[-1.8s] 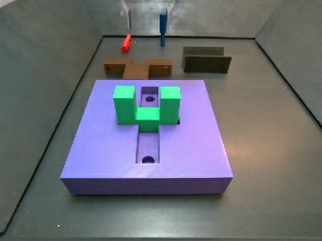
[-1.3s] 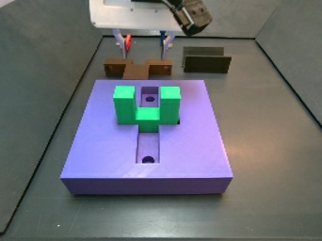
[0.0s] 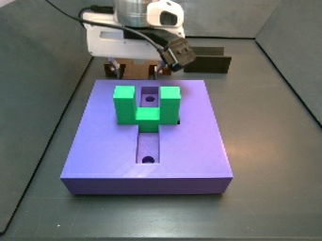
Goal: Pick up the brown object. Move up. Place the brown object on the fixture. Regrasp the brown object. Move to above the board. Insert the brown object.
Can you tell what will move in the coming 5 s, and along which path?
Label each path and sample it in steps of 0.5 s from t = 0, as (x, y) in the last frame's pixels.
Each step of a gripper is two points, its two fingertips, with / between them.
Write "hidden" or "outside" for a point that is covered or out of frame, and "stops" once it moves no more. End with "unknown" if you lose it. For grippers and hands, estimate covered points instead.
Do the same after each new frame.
brown T-shaped block with two holes: (137, 69) (137, 69) (139, 69) (141, 68) (141, 66) (140, 61) (139, 56) (143, 50) (156, 42) (169, 36) (182, 34)
gripper: (153, 83)/(120, 81) (153, 85)/(120, 83) (144, 85)/(129, 84) (146, 82)/(131, 81) (147, 81)/(133, 80) (148, 76)/(133, 75) (145, 65)/(129, 64) (150, 62)/(134, 61) (164, 46)/(146, 44) (178, 37)/(160, 34) (194, 30)/(175, 27)

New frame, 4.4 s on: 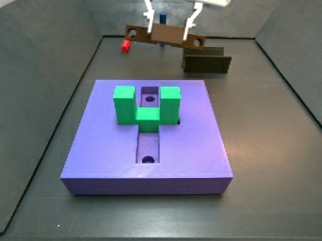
brown T-shaped block with two holes: (166, 36) (179, 34) (193, 34) (197, 36) (200, 38) (199, 43) (207, 46) (210, 48) (210, 49) stops
gripper: (175, 39)/(157, 35) (191, 29)/(171, 26) (205, 23)/(186, 22) (219, 14)/(201, 15) (212, 26)/(196, 28) (209, 40)/(195, 40) (218, 43)/(204, 43) (220, 45)/(205, 46) (231, 47)/(198, 46) (241, 33)/(205, 34) (253, 30)/(216, 31)

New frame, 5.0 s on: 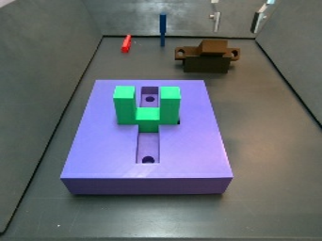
gripper: (253, 30)/(216, 31) (262, 26)/(226, 27) (248, 22)/(215, 22) (235, 24)/(203, 25) (230, 30)/(198, 31) (226, 38)/(195, 39) (226, 45)/(194, 46) (228, 49)/(197, 50) (227, 49)/(196, 50) (224, 50)/(194, 51) (216, 50)/(202, 50)

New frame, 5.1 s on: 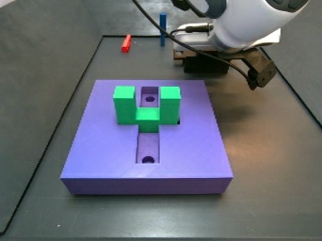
brown T-shaped block with two holes: (208, 51) (209, 51) (209, 47) (214, 30) hidden hidden hidden hidden hidden (163, 4) (165, 7)
gripper: (216, 49)/(202, 50) (218, 49)/(204, 49) (216, 50)/(203, 51) (226, 14)/(211, 14) outside outside outside outside outside outside outside

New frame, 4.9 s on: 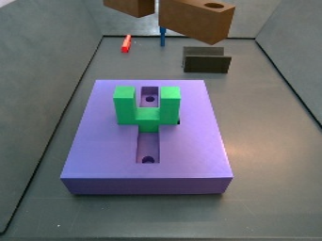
brown T-shaped block with two holes: (165, 6) (165, 9) (162, 16) (157, 36) (150, 74) (153, 75) (154, 84) (148, 90) (146, 95) (149, 105) (148, 106)
gripper: outside outside outside (155, 10)/outside (152, 56)/(156, 43) (156, 56)/(159, 44) (156, 66)/(159, 54) (144, 69)/(146, 56) (147, 76)/(149, 63) (151, 88)/(152, 75) (149, 87)/(150, 74)

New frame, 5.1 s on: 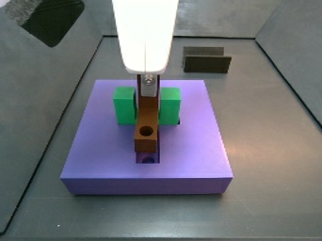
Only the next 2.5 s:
brown T-shaped block with two holes: (148, 106) (144, 110) (149, 112) (144, 113) (147, 116) (149, 123)
gripper: (148, 87)/(149, 74) (146, 91)/(148, 77) (151, 92)/(152, 78) (141, 95)/(142, 81) (150, 99)/(150, 85) (150, 106)/(151, 92)

